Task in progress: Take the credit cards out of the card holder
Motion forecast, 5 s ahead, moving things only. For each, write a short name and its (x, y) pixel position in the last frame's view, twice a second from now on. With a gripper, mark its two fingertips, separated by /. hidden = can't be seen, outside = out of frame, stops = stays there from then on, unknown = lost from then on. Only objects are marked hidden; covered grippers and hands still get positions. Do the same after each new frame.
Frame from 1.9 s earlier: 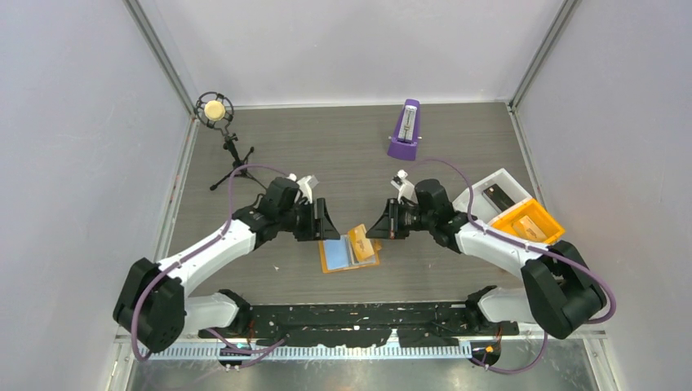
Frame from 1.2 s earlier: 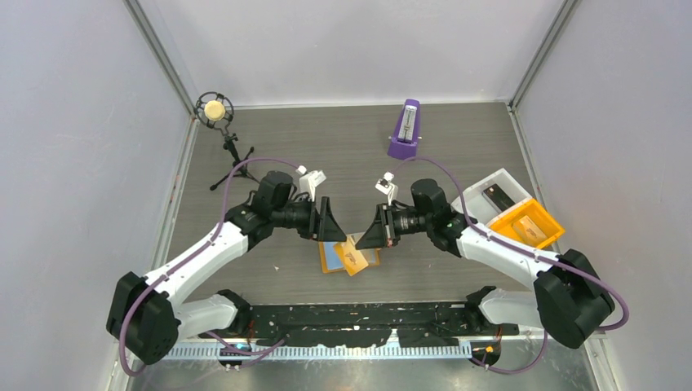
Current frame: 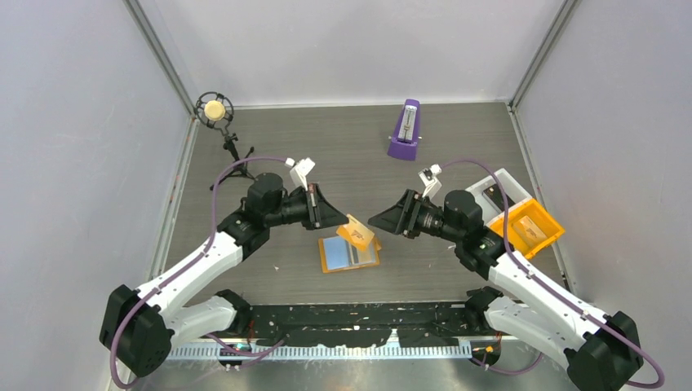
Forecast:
orange credit card: (356, 233) (359, 224) (373, 205) (423, 189) (488, 188) (524, 208) (531, 220) (528, 218) (527, 219) (527, 222) (525, 225)
robot's left gripper: (347, 219)/(348, 219) (350, 210)/(351, 210) (344, 212)/(349, 211) (326, 219)/(339, 219) (314, 244)/(327, 250) (311, 255)/(325, 264) (309, 253)/(325, 262) (311, 250)/(327, 257) stops
robot's right gripper: (369, 221)/(378, 223) (370, 221)/(375, 223) (378, 211)/(379, 211) (442, 178)/(442, 178) (500, 179)/(500, 180) (533, 205)/(534, 205) (540, 211)/(541, 212) (532, 208)/(533, 208) (531, 207)/(531, 208) (536, 208)/(540, 211) (542, 211)/(549, 215)

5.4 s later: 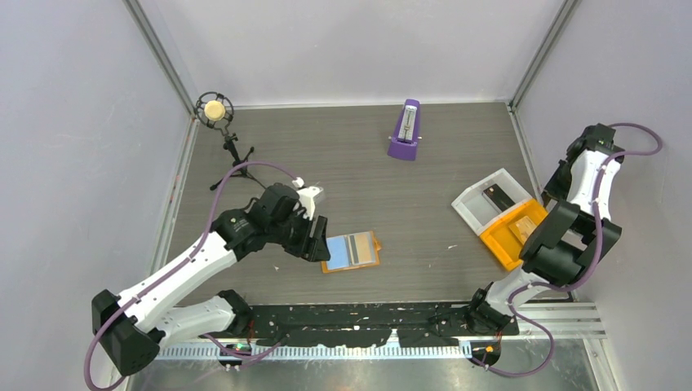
robot's right gripper: (546, 206)/(553, 210) (527, 222)/(531, 225) (518, 235)/(520, 237) (516, 231)/(518, 233) (513, 233)/(515, 235) (515, 234)/(517, 236) (514, 233)/(516, 235) (511, 235)/(514, 237) (512, 236)/(514, 238) (514, 234)/(517, 236) (517, 232)/(520, 234)

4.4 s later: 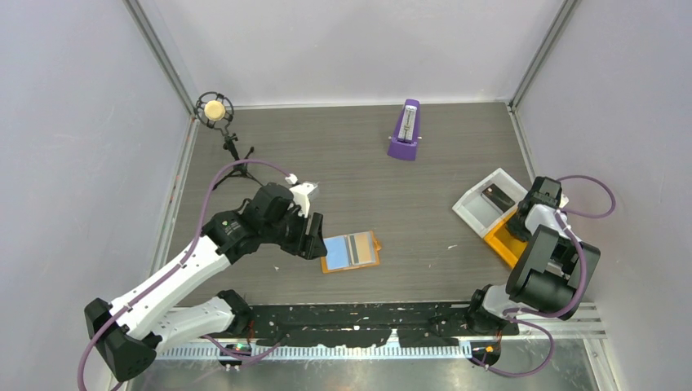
robot's left gripper: (310, 245)/(326, 251) (310, 244)/(326, 251) (309, 244)/(325, 250) (303, 240)/(320, 247) (300, 240)/(317, 246) (304, 245)/(321, 248) (307, 246)/(323, 246) (316, 244)/(331, 244) (324, 245)/(338, 244) (327, 250)/(340, 250) (328, 254)/(340, 253)
robot's right gripper: (514, 234)/(517, 237) (517, 232)/(520, 234) (521, 229)/(524, 231) (517, 190)/(523, 193) (465, 164)/(476, 167) (372, 221)/(382, 221) (341, 241)/(352, 240) (350, 242)/(362, 241) (355, 246)/(367, 245) stops

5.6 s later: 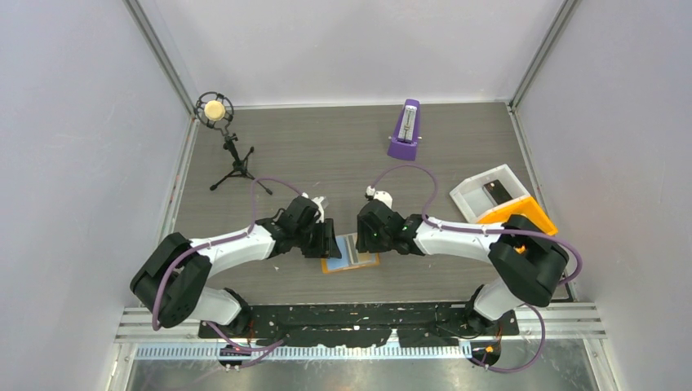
orange credit card: (362, 249) (362, 249) (361, 248) (360, 247) (358, 247) (357, 246) (357, 246) (356, 246) (353, 245) (344, 247) (334, 252)
robot's left gripper: (330, 255)/(340, 255) (331, 255)/(341, 255) (330, 255)/(340, 255) (325, 253)/(335, 253) (332, 251)/(341, 251) (329, 256)/(338, 255) (330, 255)/(339, 254) (330, 255)/(339, 254) (321, 252)/(332, 251) (303, 242)/(315, 239) (312, 247)/(321, 244)
robot's right gripper: (358, 246)/(370, 245) (355, 246)/(366, 246) (353, 242)/(363, 243) (358, 246)/(369, 246) (358, 247)/(369, 247) (356, 246)/(366, 247) (355, 247)/(365, 248) (354, 247)/(364, 247) (352, 248)/(361, 249) (334, 247)/(343, 247) (335, 248)/(343, 248)

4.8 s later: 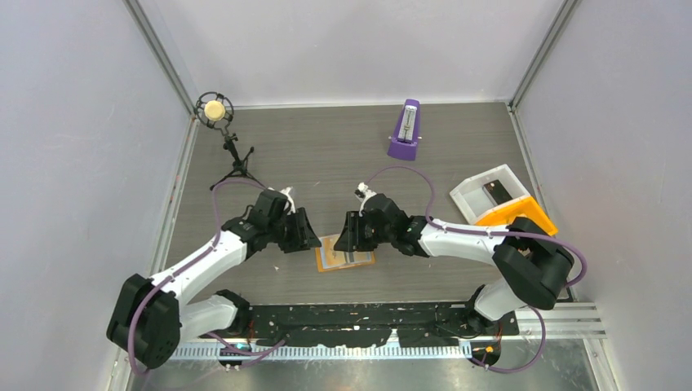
orange credit card: (334, 252) (335, 252) (337, 252) (338, 251) (339, 250) (341, 249) (342, 248) (345, 247) (351, 246) (358, 243) (361, 238)
robot's left gripper: (309, 246)/(320, 243) (320, 243)/(325, 242) (320, 252)/(324, 251) (324, 251)/(327, 250) (326, 251)/(328, 250) (327, 250)/(329, 249) (328, 250)/(330, 249) (329, 250)/(331, 249) (329, 250)/(331, 249) (329, 249)/(331, 248) (321, 252)/(329, 250)
robot's right gripper: (335, 248)/(344, 248) (335, 246)/(342, 246) (338, 245)/(346, 246) (341, 246)/(350, 246) (341, 248)/(348, 247) (347, 244)/(347, 244) (345, 244)/(345, 244) (348, 243)/(349, 243) (355, 242)/(356, 242) (359, 242)/(359, 242) (370, 227)/(370, 227)

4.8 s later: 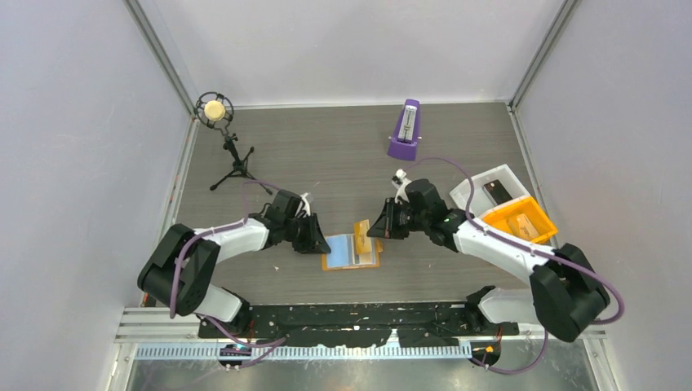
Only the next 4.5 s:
orange credit card: (362, 238) (358, 240) (351, 253) (358, 251) (377, 239) (426, 211) (476, 193) (430, 186) (410, 185) (411, 185)
orange card holder: (350, 251) (334, 254) stops
robot's left gripper: (325, 250)/(329, 249) (315, 238)/(328, 235) (328, 241)/(338, 242) (340, 242)/(341, 242) (357, 234)/(357, 234) (421, 200)/(422, 200) (470, 192)/(471, 192) (412, 188)/(412, 187) (393, 184)/(393, 183) (394, 181)/(395, 181)
robot's right gripper: (368, 234)/(368, 235) (365, 235)/(365, 235) (355, 250)/(356, 249) (358, 247)/(361, 246) (378, 212)/(395, 204) (395, 211)/(409, 204) (411, 216)/(426, 210) (426, 198)/(452, 202) (411, 195)/(425, 202) (419, 189)/(427, 195)

